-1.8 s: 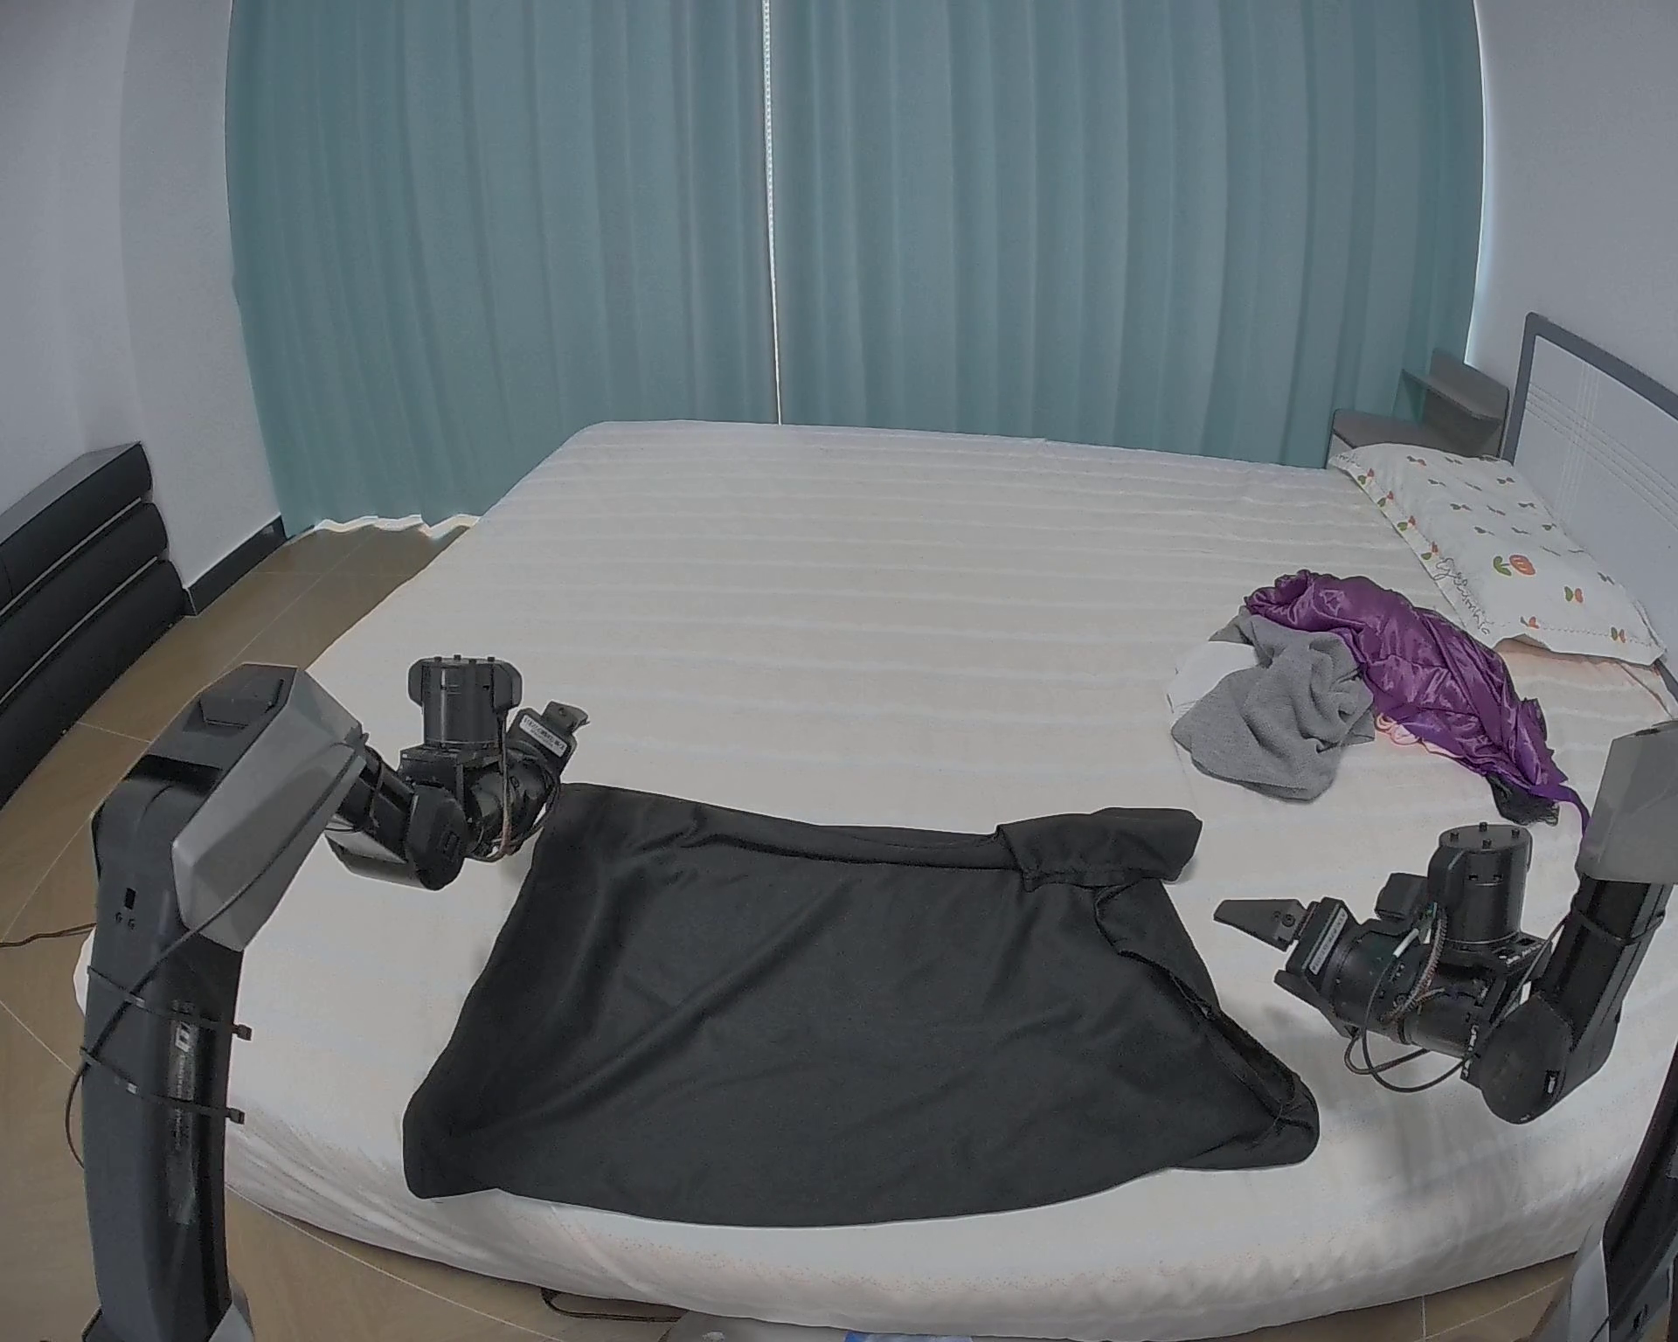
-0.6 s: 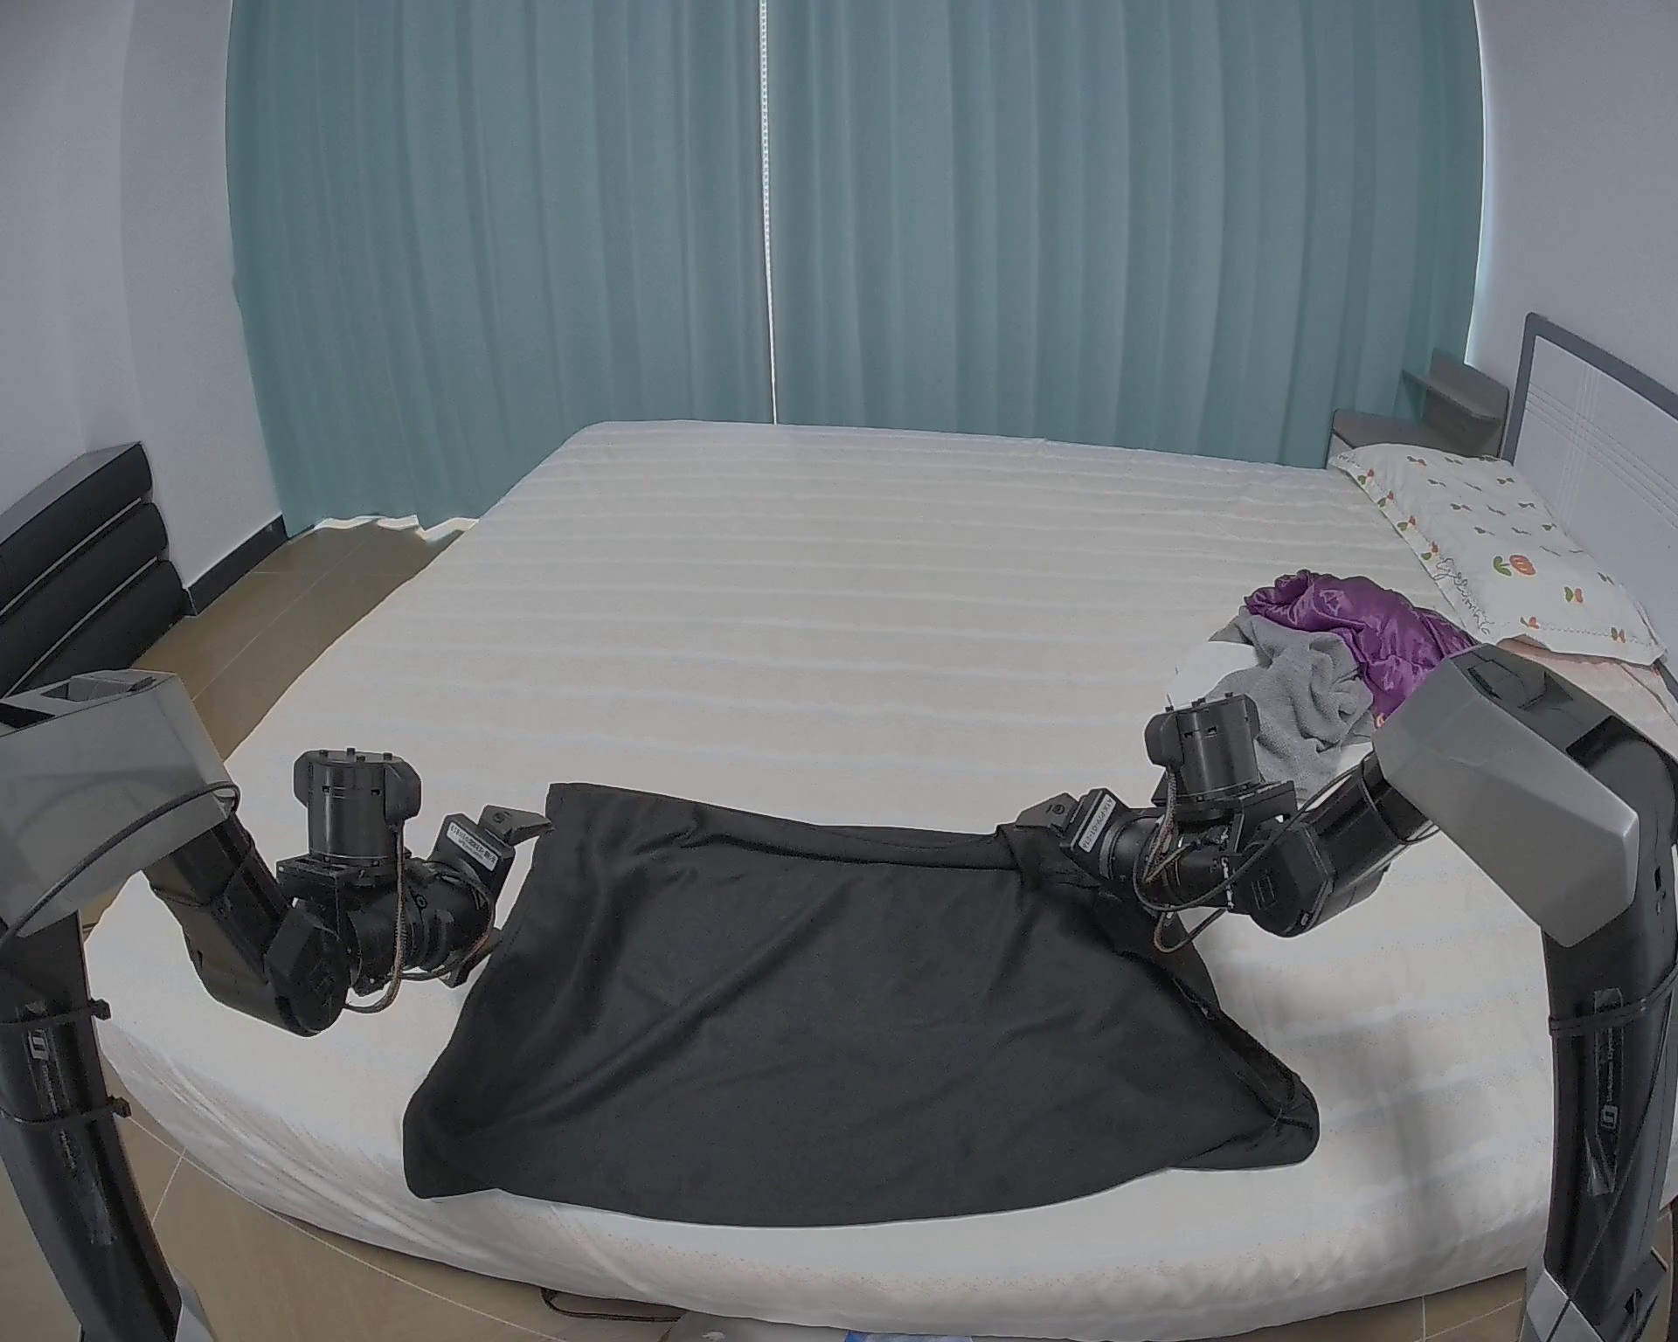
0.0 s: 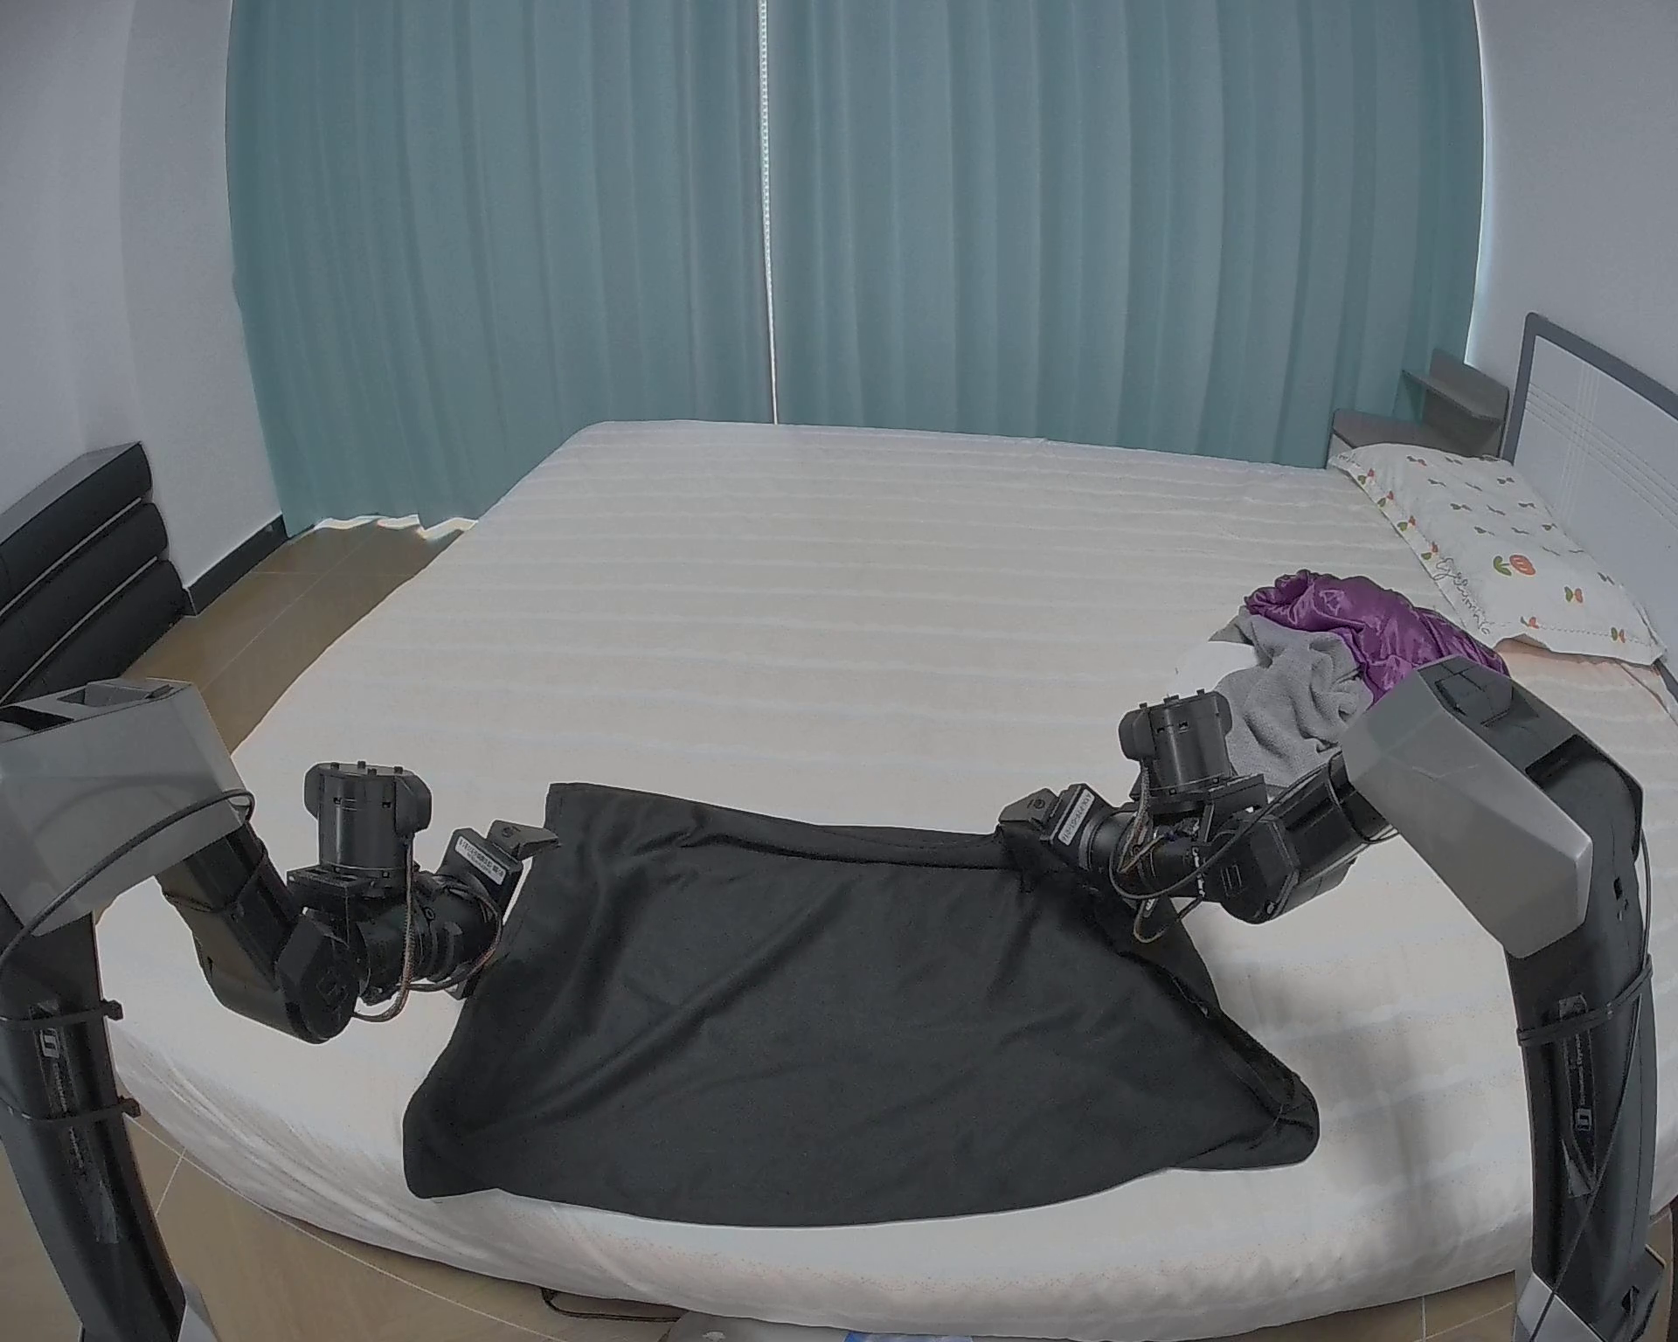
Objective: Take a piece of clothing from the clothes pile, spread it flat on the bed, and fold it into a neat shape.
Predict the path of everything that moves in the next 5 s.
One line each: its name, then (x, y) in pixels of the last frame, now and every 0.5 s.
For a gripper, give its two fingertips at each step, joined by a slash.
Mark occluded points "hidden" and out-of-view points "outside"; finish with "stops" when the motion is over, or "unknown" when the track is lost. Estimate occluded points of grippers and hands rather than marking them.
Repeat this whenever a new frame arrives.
robot's right gripper: (1010, 820)/(1089, 883) (1019, 813)/(1096, 877) (1035, 693)/(1091, 773) (1078, 642)/(1130, 721) (1070, 721)/(1132, 794) (1013, 815)/(1087, 885) (1036, 855)/(1115, 918) (1156, 820)/(1226, 883) (1203, 796)/(1271, 858) (1153, 791)/(1226, 840) (1142, 782)/(1195, 808)

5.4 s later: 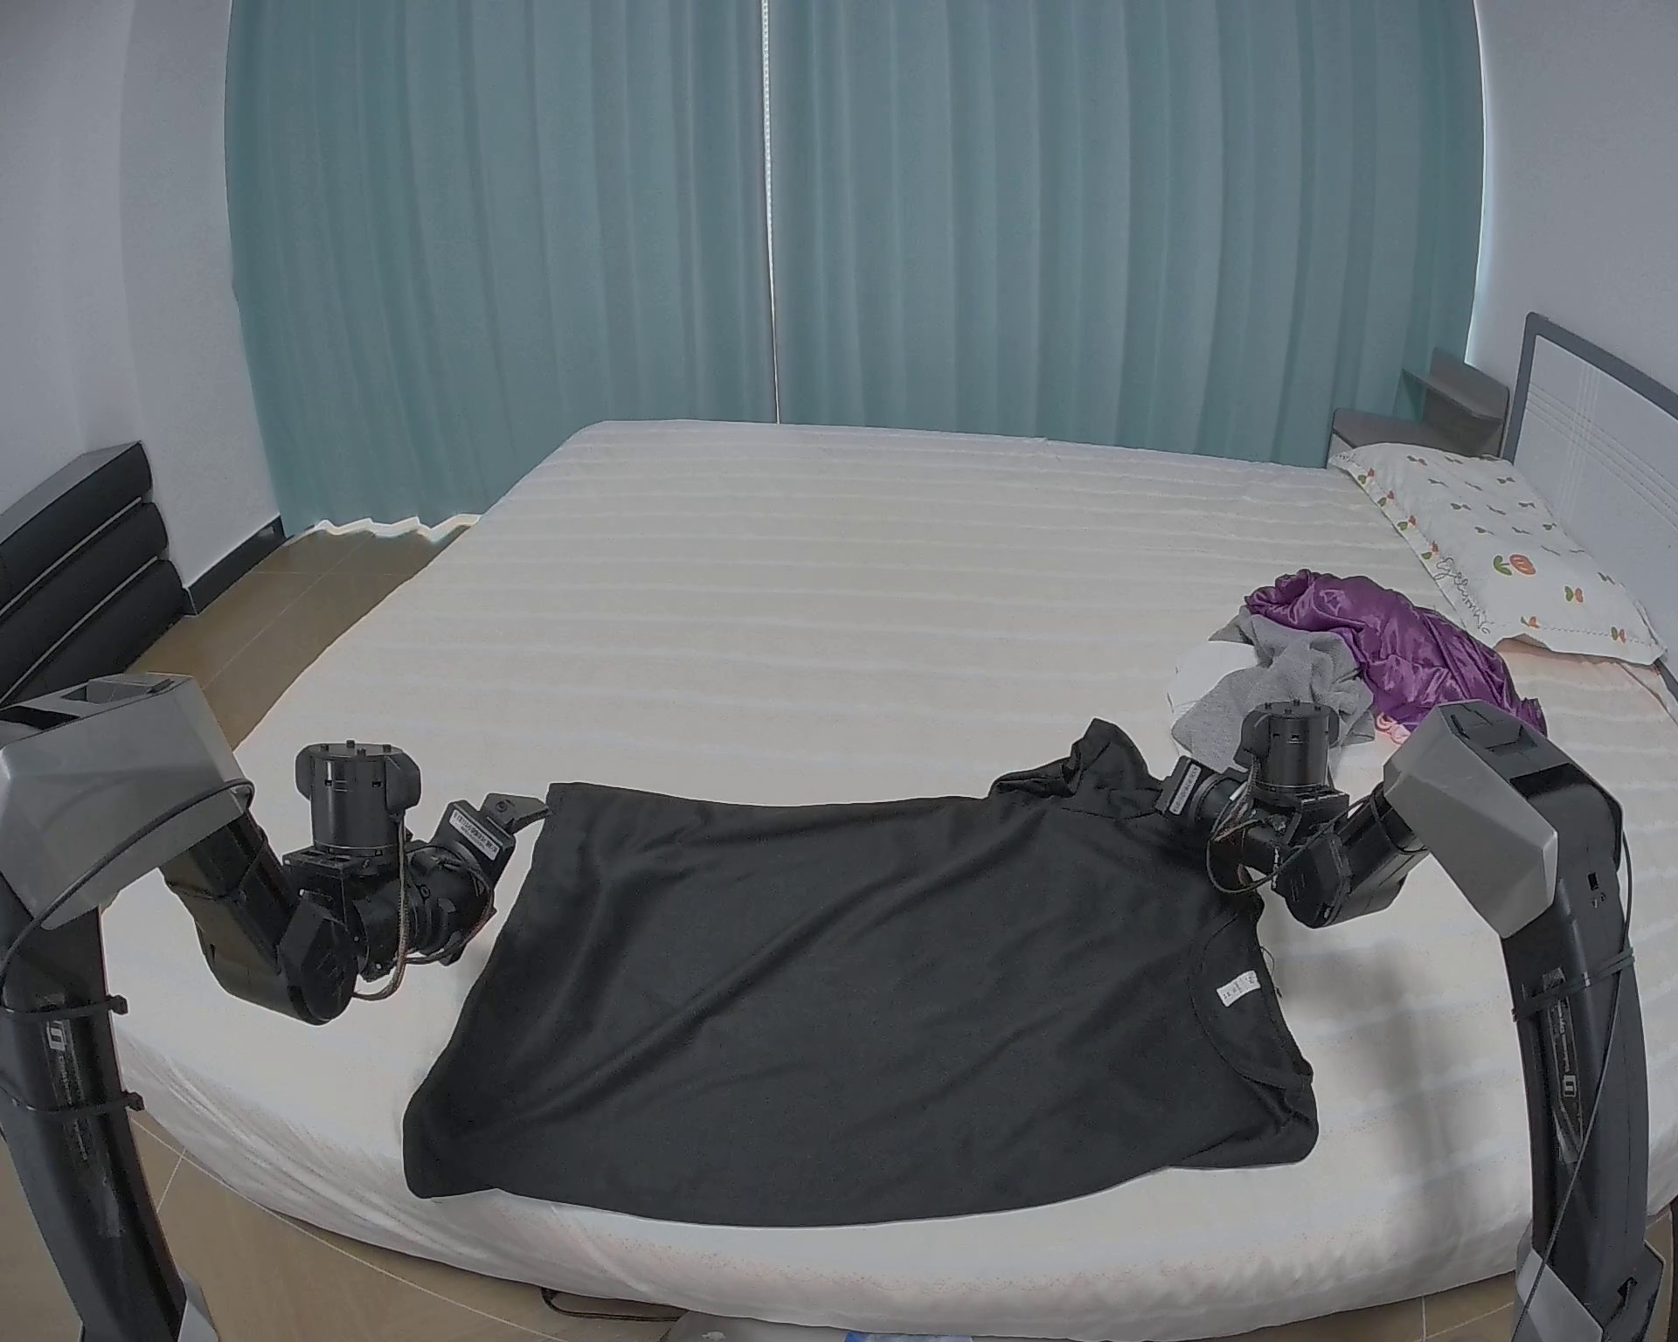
black T-shirt: (863, 988) (863, 988) (863, 988) (863, 988) (863, 983) (863, 959) (860, 931) (860, 954) (860, 959) (860, 959) (861, 932)
robot's left gripper: (492, 904)/(542, 809) (490, 836)/(548, 755) (520, 819)/(585, 752) (539, 840)/(606, 780) (548, 787)/(551, 784) (524, 741)/(528, 737) (508, 710)/(512, 706) (508, 740)/(530, 718) (468, 788)/(532, 722) (434, 906)/(502, 830) (442, 1041)/(504, 949)
robot's right gripper: (1172, 786)/(1176, 789) (1181, 782)/(1186, 784) (1189, 786)/(1194, 789) (1189, 787)/(1193, 790) (1188, 771)/(1192, 774) (1210, 718)/(1214, 722) (1207, 705)/(1211, 708) (1171, 719)/(1219, 756) (1183, 747)/(1247, 803) (1223, 839)/(1286, 905) (1256, 972)/(1311, 1042)

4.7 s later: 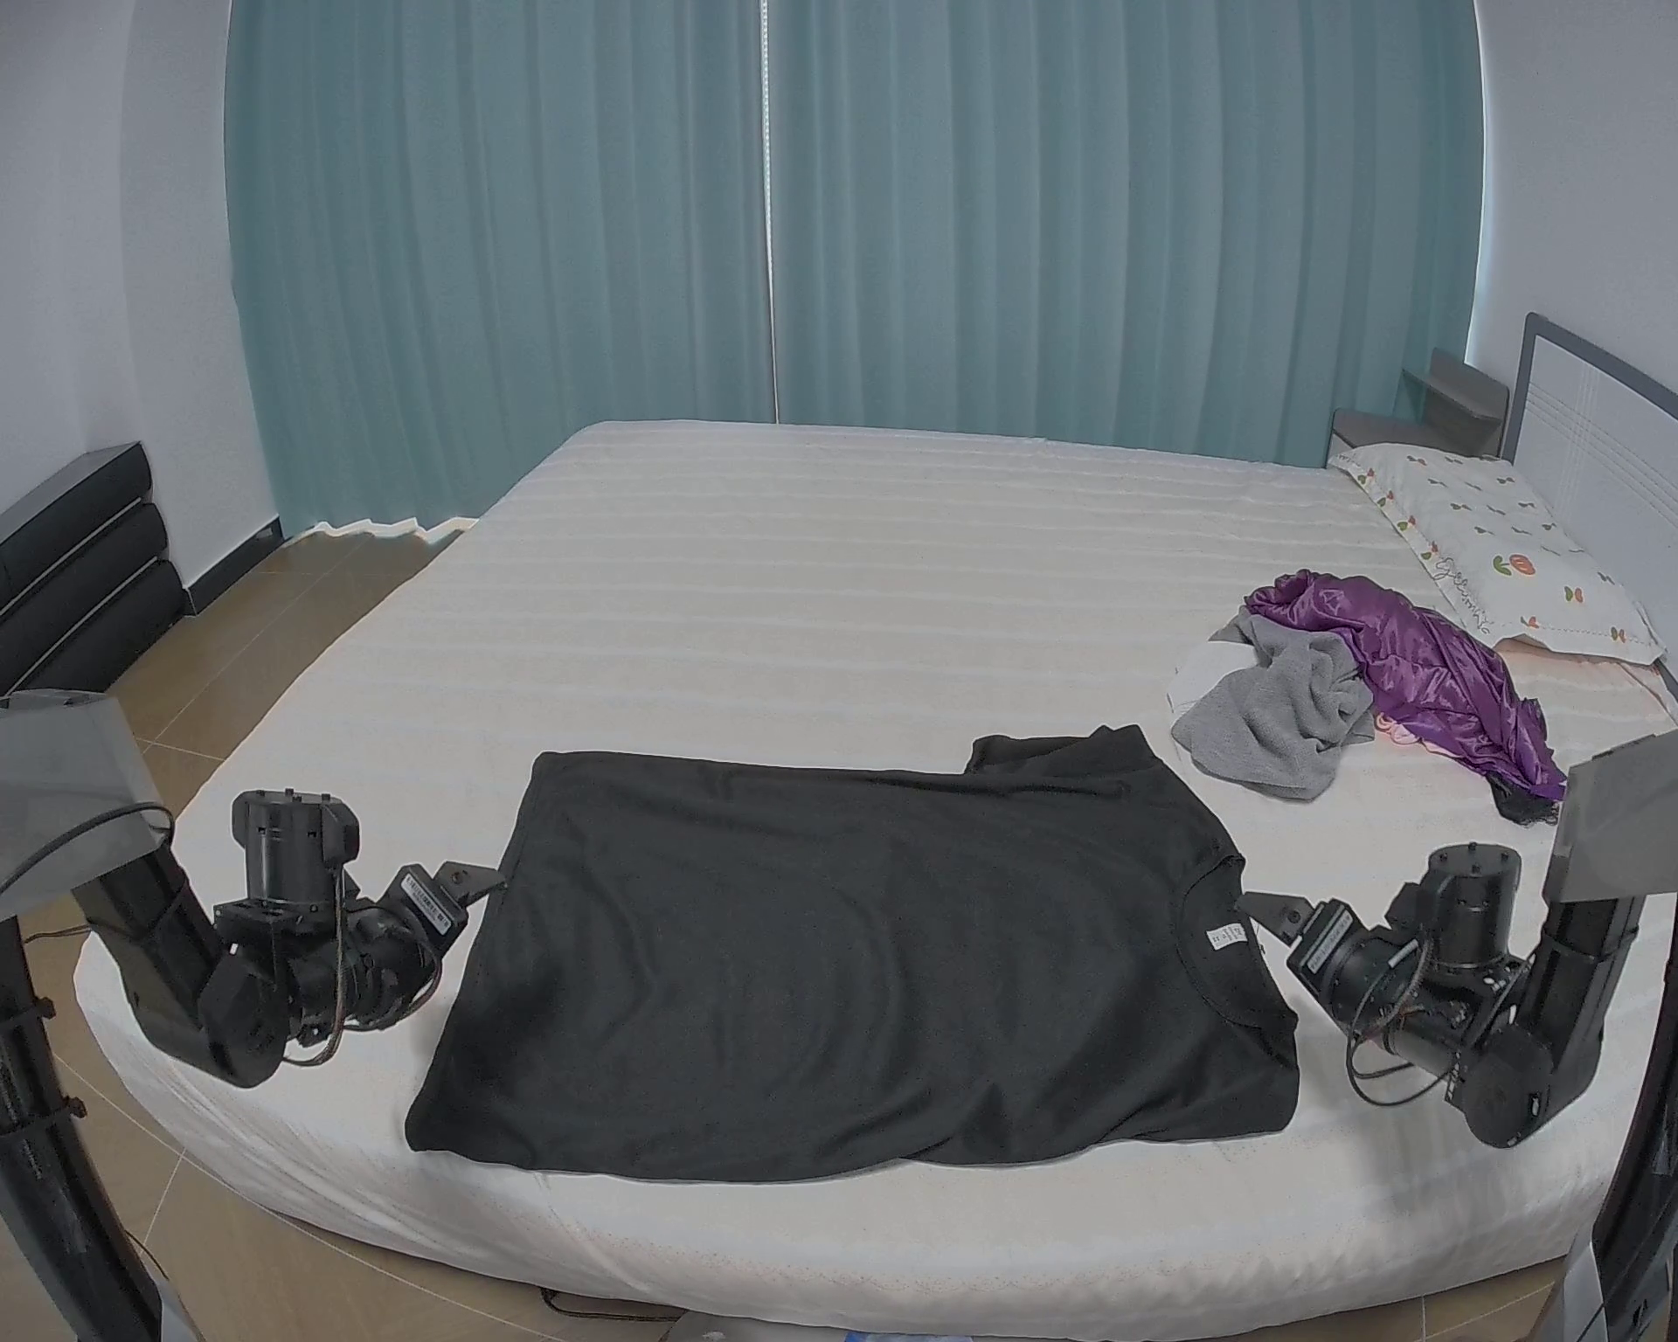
black T-shirt: (860, 959) (861, 914) (862, 875) stops
robot's left gripper: (433, 965)/(498, 879) (440, 1057)/(503, 965) (442, 1070)/(507, 982) (439, 1053)/(498, 989) (452, 1029)/(456, 1025) (433, 1012)/(437, 1008) (418, 1013)/(433, 999) (406, 1028)/(480, 954) (447, 985)/(458, 975) (429, 940)/(432, 936) (430, 919)/(434, 915)
robot's right gripper: (1245, 902)/(1304, 971) (1258, 980)/(1313, 1050) (1254, 989)/(1310, 1058) (1248, 998)/(1304, 1067) (1248, 999)/(1303, 1068) (1249, 998)/(1304, 1067) (1250, 998)/(1305, 1067) (1251, 998)/(1305, 1068) (1247, 1002)/(1301, 1071) (1245, 990)/(1299, 1060) (1231, 967)/(1285, 1036)

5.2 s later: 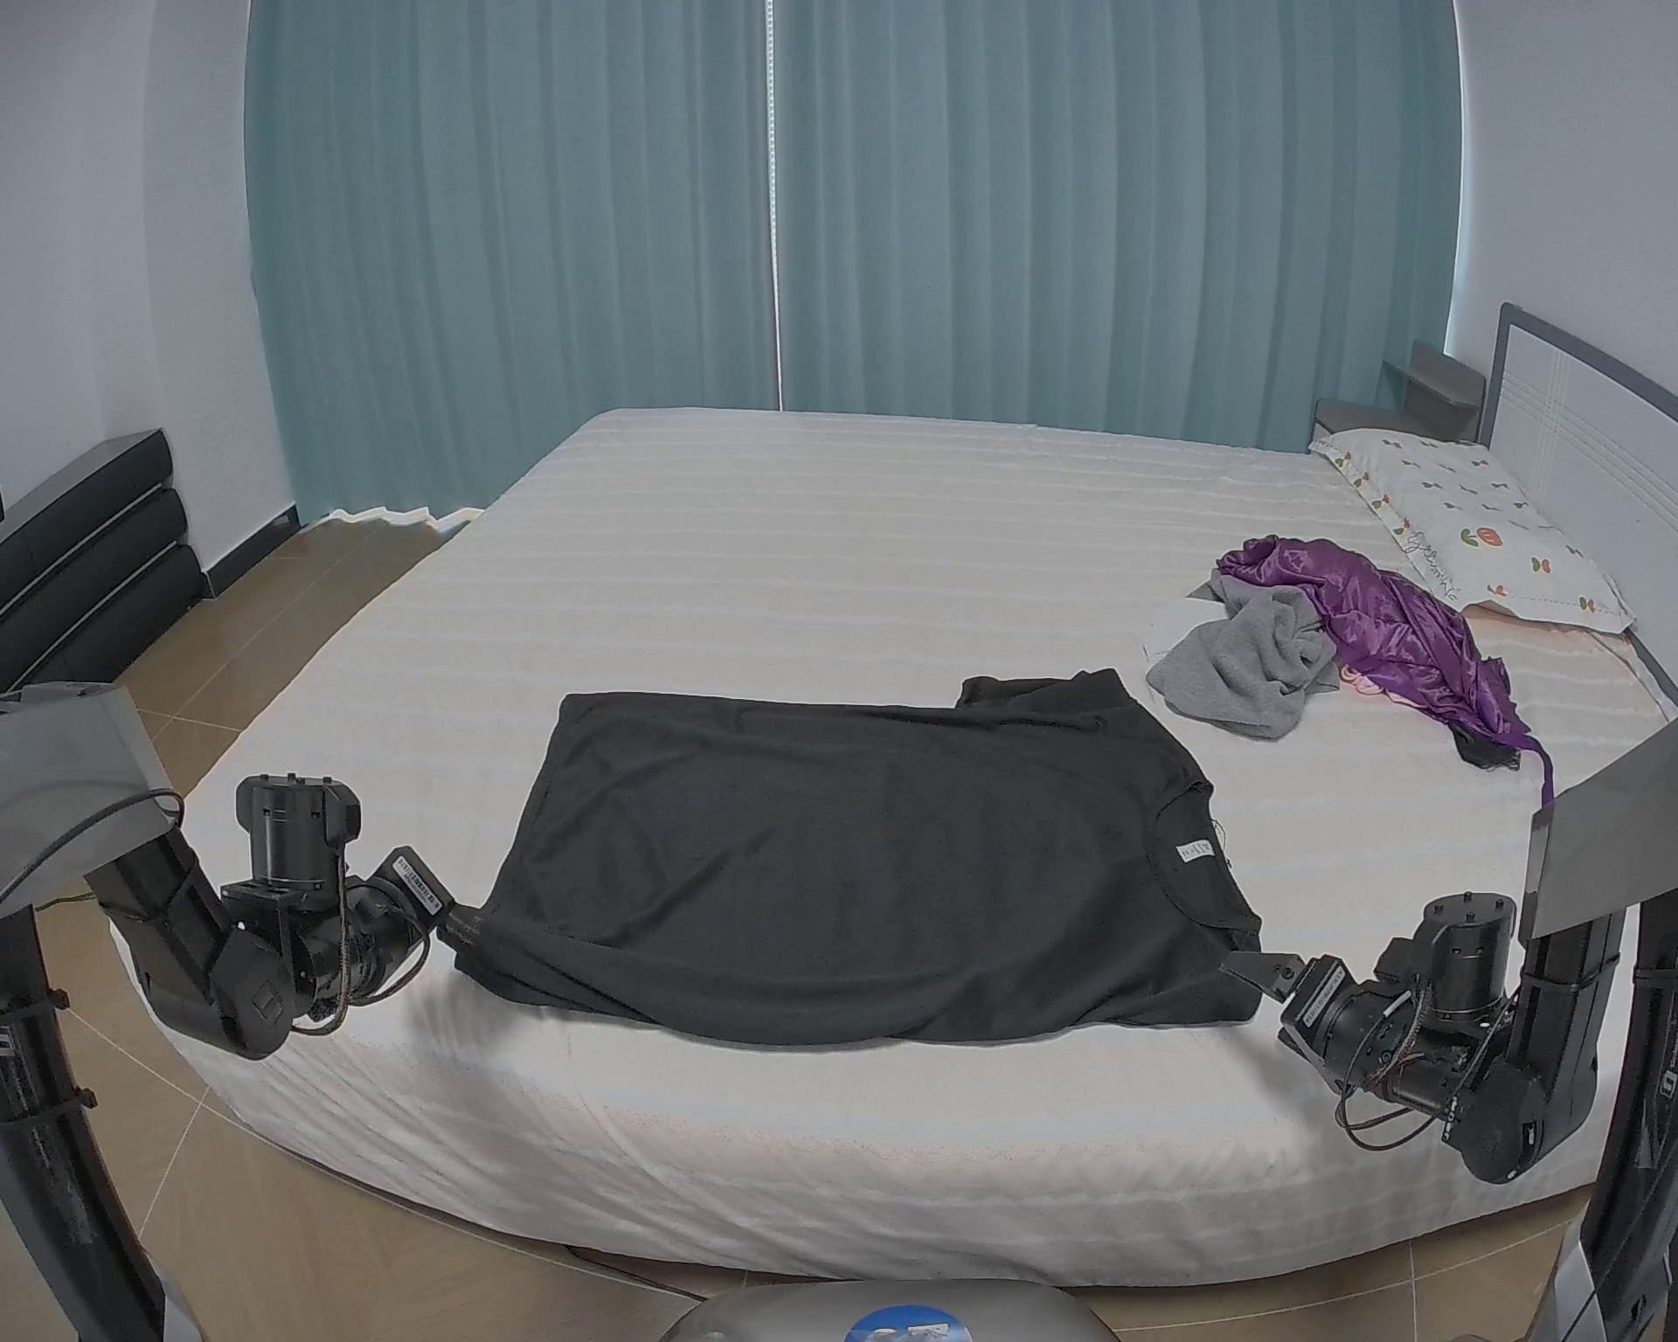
robot's left gripper: (430, 904)/(433, 899) (426, 902)/(430, 897) (441, 879)/(446, 875) (458, 918)/(498, 874) (458, 974)/(530, 898) (455, 962)/(492, 927) (464, 915)/(469, 911) (438, 929)/(442, 925) (401, 958)/(406, 954) (408, 945)/(412, 941) (416, 934)/(420, 930)
robot's right gripper: (1231, 963)/(1285, 1033) (1235, 952)/(1287, 1022) (1233, 954)/(1286, 1023) (1230, 951)/(1281, 1021) (1232, 959)/(1283, 1029) (1233, 965)/(1285, 1035) (1232, 962)/(1284, 1033) (1233, 960)/(1285, 1031) (1227, 951)/(1279, 1021) (1230, 969)/(1235, 975) (1232, 882)/(1235, 885)

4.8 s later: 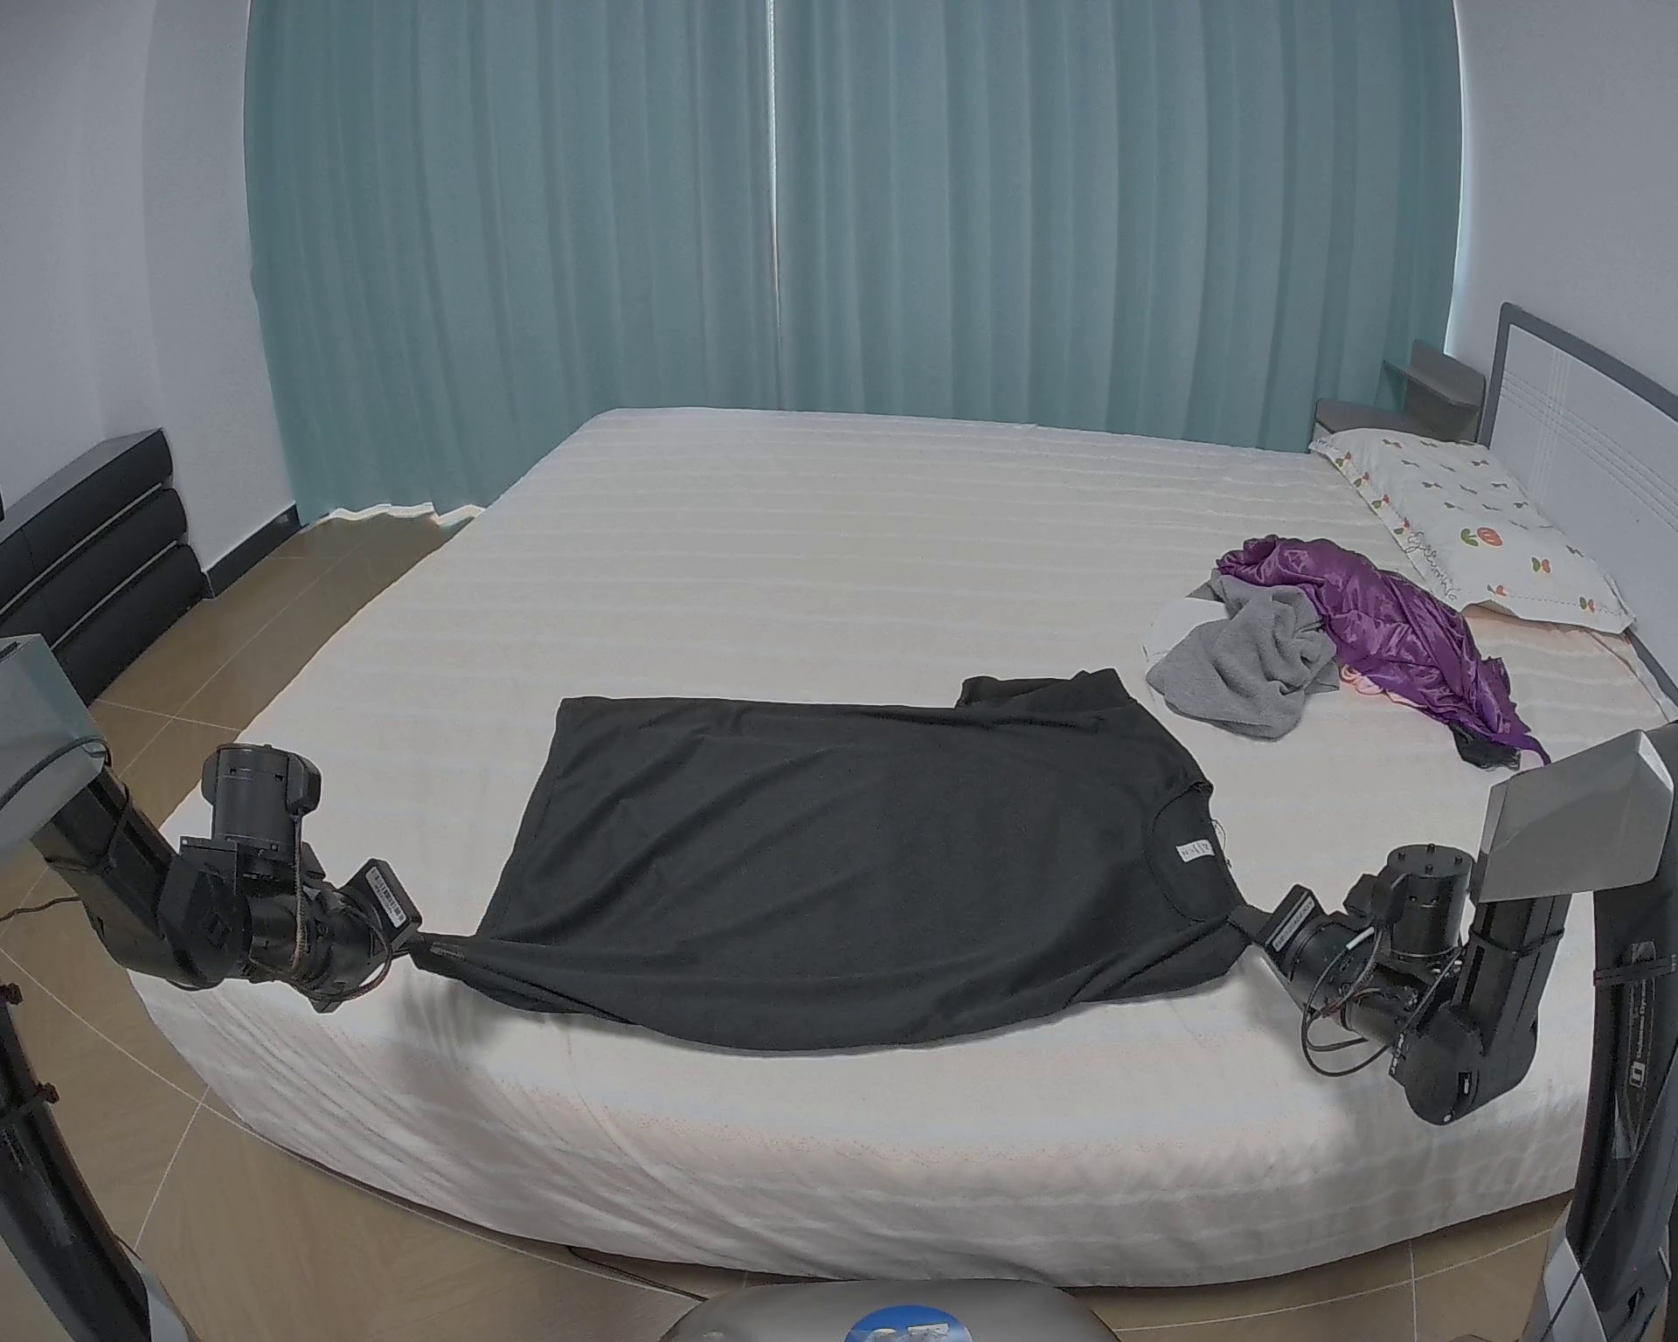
black T-shirt: (852, 860) (839, 834) (831, 823) (829, 823) (829, 823) (829, 823) (829, 823) (829, 823) (840, 836) (851, 849) (866, 862)
robot's left gripper: (412, 942)/(416, 938) (421, 920)/(425, 915) (436, 949)/(439, 945) (443, 967)/(446, 963) (443, 969)/(447, 965) stops
robot's right gripper: (1239, 918)/(1242, 922) (1215, 814)/(1218, 818) (1167, 741)/(1171, 747) (1137, 735)/(1191, 804) (1154, 814)/(1215, 877) (1124, 860)/(1192, 916) (1104, 865)/(1172, 920) (1092, 863)/(1147, 905) (1140, 897)/(1144, 900) (1187, 929)/(1190, 932) (1250, 969)/(1253, 973)

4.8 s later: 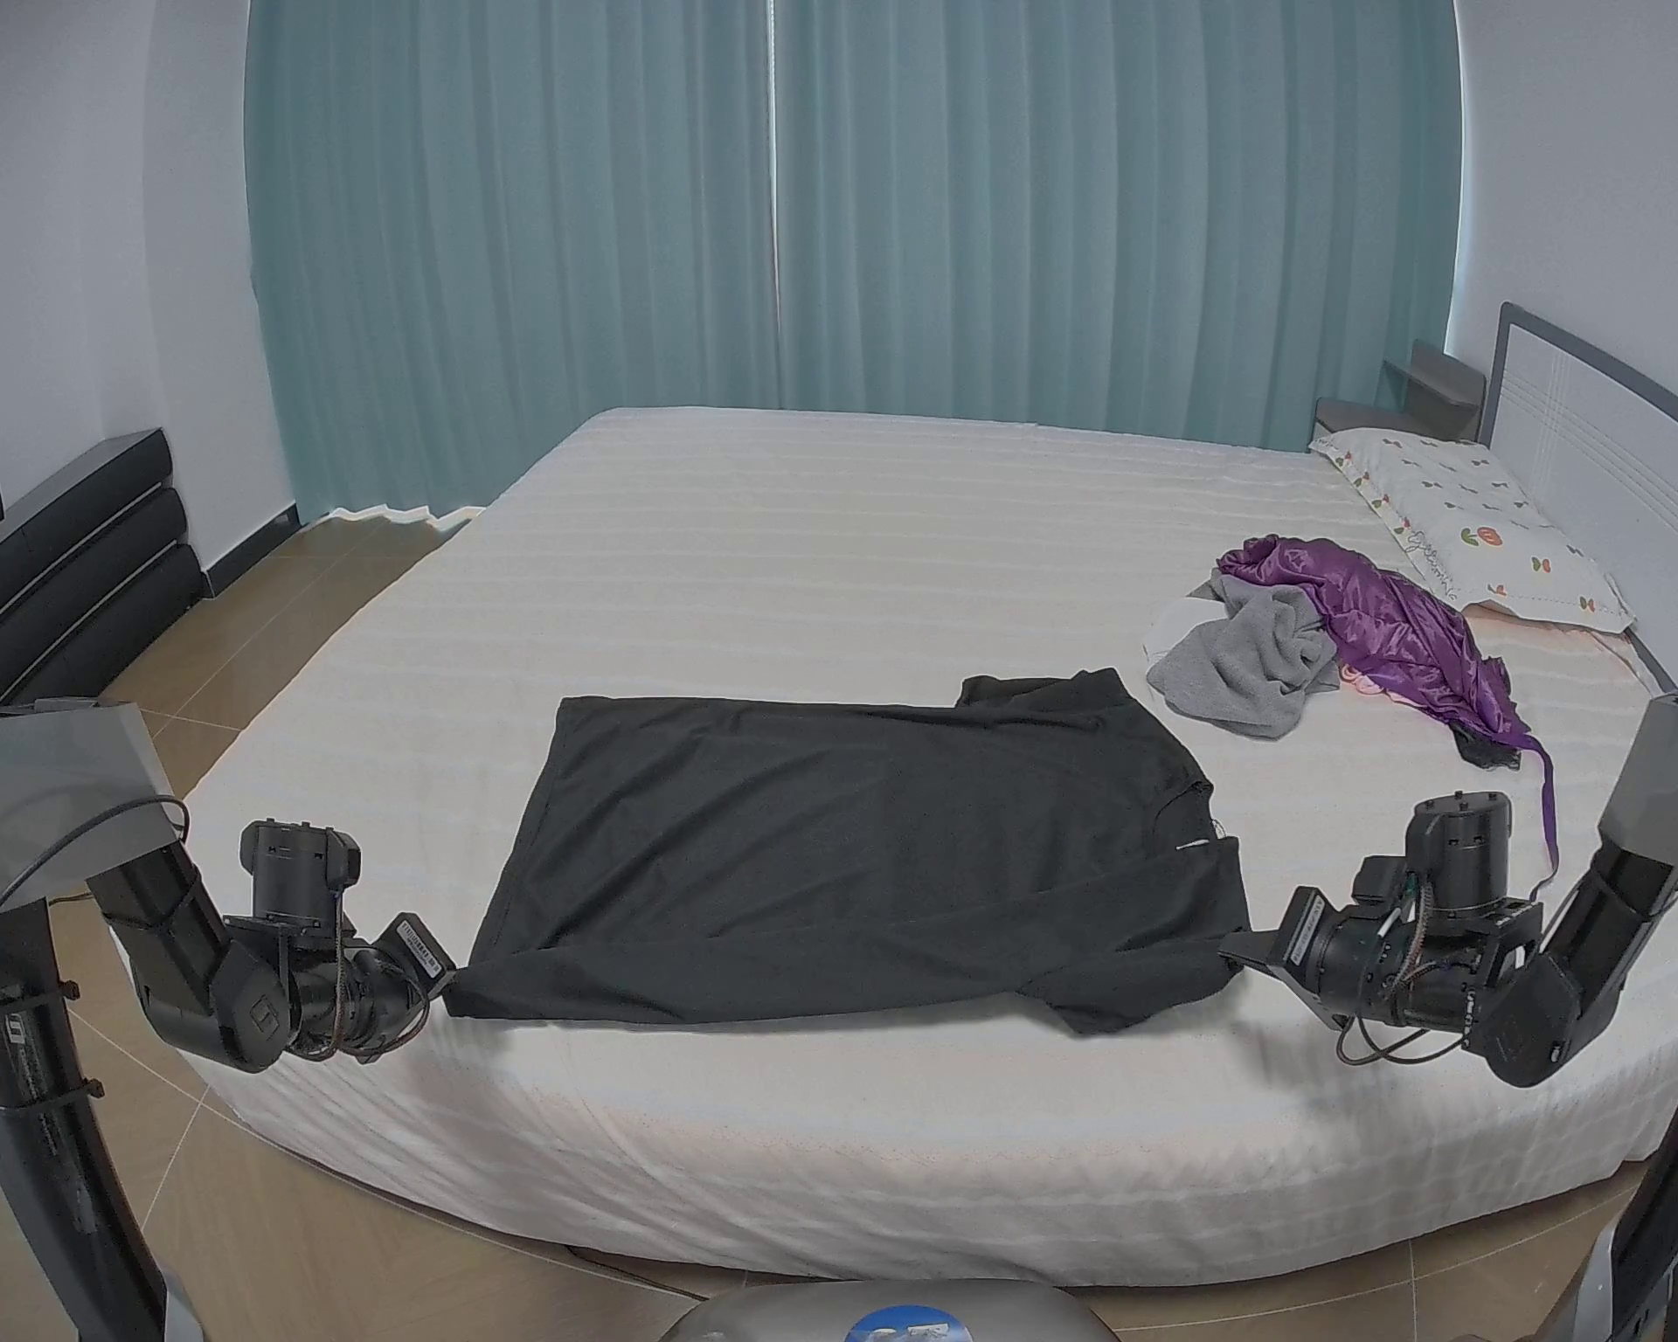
black T-shirt: (857, 857) (879, 870) (892, 888) stops
robot's left gripper: (444, 982)/(448, 978) (443, 977)/(447, 972) (443, 976)/(447, 971) (443, 977)/(448, 972) (443, 977)/(447, 973) (442, 962)/(446, 958) (414, 1004)/(470, 946) (421, 1000)/(497, 935) (429, 1017)/(502, 948) (430, 1036)/(500, 962) (432, 1034)/(503, 960)
robot's right gripper: (1225, 947)/(1228, 950) (1275, 1002)/(1279, 1005) (1243, 1027)/(1313, 1076) (1221, 1023)/(1277, 1060) (1293, 1025)/(1297, 1028) (1287, 982)/(1291, 985) (1271, 966)/(1274, 970) (1271, 988)/(1274, 991) (1255, 953)/(1305, 1019) (1229, 1009)/(1290, 1064) (1207, 990)/(1271, 1040)

